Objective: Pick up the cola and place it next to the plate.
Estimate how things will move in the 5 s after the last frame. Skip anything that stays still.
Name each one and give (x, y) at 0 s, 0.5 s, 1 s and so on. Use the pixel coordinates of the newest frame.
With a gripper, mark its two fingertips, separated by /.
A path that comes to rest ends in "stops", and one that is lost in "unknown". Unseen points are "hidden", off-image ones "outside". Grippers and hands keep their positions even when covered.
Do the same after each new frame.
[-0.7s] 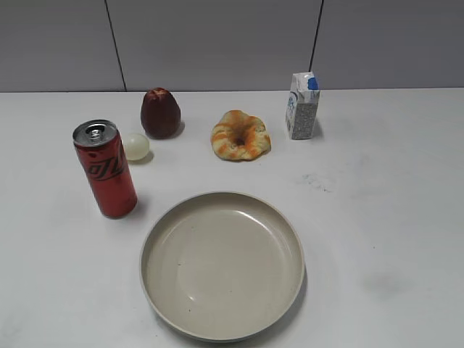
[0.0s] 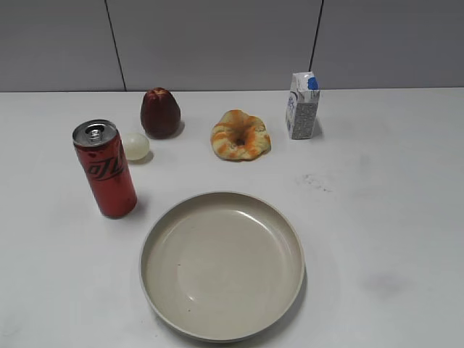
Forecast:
red cola can: (106, 170) (106, 170) (106, 170) (106, 170) (106, 170) (106, 170) (105, 170) (106, 157) (154, 90) (346, 110) (340, 211)
black robot gripper: outside outside outside outside outside (64, 125)/(38, 110) (77, 156)/(54, 145) (92, 145)/(66, 140) (147, 62)/(122, 62) (352, 88)/(323, 84) (343, 209)/(318, 199)

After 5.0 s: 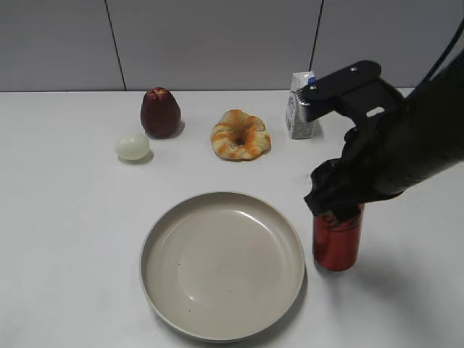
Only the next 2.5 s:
red cola can: (339, 219) (328, 220) (320, 220) stops
round beige plate: (223, 266) (217, 266) (212, 267) stops
black robot gripper: (342, 219)/(318, 208) (337, 231)/(311, 216) (359, 223)/(329, 206) (446, 166)/(406, 154) outside outside

